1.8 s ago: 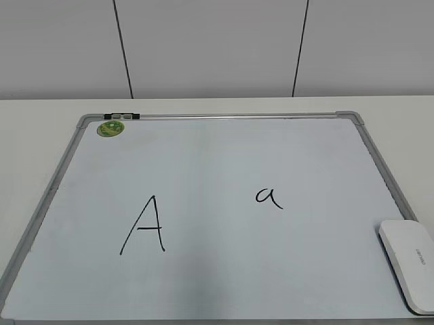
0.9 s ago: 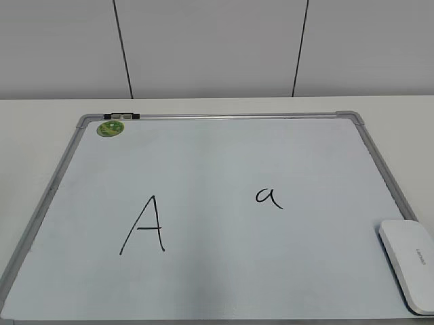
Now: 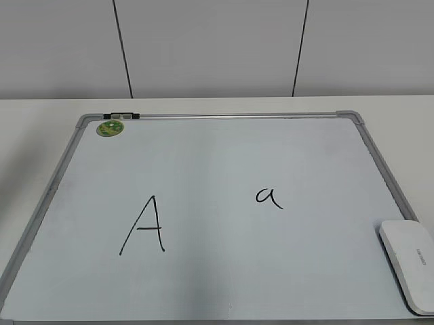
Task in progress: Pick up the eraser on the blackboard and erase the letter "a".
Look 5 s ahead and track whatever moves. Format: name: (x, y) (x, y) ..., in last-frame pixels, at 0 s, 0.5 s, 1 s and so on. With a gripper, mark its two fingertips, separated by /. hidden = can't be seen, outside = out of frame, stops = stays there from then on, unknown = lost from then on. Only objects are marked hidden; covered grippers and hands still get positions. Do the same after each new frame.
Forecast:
robot's left gripper: outside/(5, 101) (24, 133)/(42, 133) (44, 162)/(60, 163) (51, 177)/(67, 178) (55, 181)/(70, 182) (60, 181)/(67, 181) (65, 182)/(68, 182) stops
robot's right gripper: outside outside outside outside outside outside outside outside outside outside (415, 266)/outside

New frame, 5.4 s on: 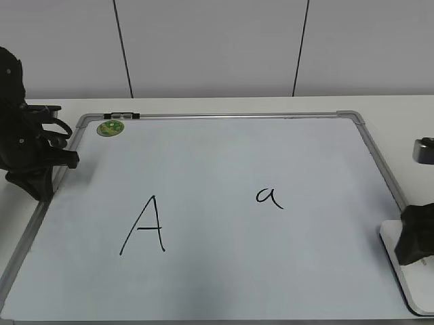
white board eraser: (412, 266) (412, 266) (412, 266) (412, 266) (412, 266) (411, 258) (389, 226) (334, 192) (299, 190) (269, 193) (225, 189)
robot's right gripper: (404, 261)/outside (396, 267)/outside (401, 260)/outside (394, 252)/outside (391, 268)/outside (394, 267)/(433, 266) (375, 217)/(414, 219) (302, 183)/(334, 180) (282, 191)/(311, 188) (239, 216)/(267, 205) (197, 191)/(227, 182)

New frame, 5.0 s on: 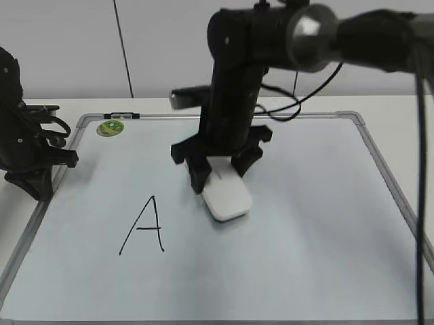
white board eraser: (221, 188) (318, 133) (361, 158) (401, 182) (399, 188) (389, 178) (385, 180) (382, 186) stops
robot's left gripper: (68, 183)/(70, 183) (68, 183)/(70, 183) (68, 183)/(70, 183) (68, 183)/(70, 183) (68, 183)/(70, 183) (67, 183)/(70, 183) (67, 183)/(70, 183) (67, 183)/(70, 183) (44, 170)/(80, 171) (9, 140)/(57, 143) outside/(26, 94)
robot's right gripper: (199, 182)/(229, 173) (294, 129)/(328, 125) (377, 173)/(416, 173) (379, 181)/(415, 183) (377, 183)/(413, 185) (367, 179)/(400, 180) (364, 187)/(396, 187) (355, 184)/(395, 185) (364, 157)/(406, 156) (376, 130)/(421, 132) (402, 136)/outside

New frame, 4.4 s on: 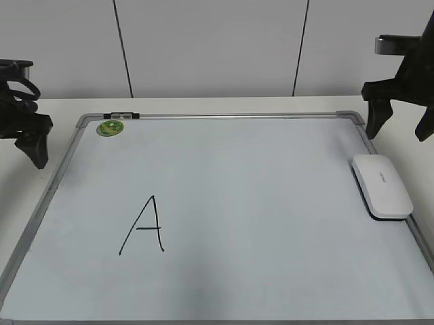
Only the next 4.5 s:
robot's left gripper: (20, 144)/(66, 147) outside/(41, 110) outside outside stops
robot's right gripper: (371, 135)/(415, 137) (391, 124)/outside outside outside outside outside stops

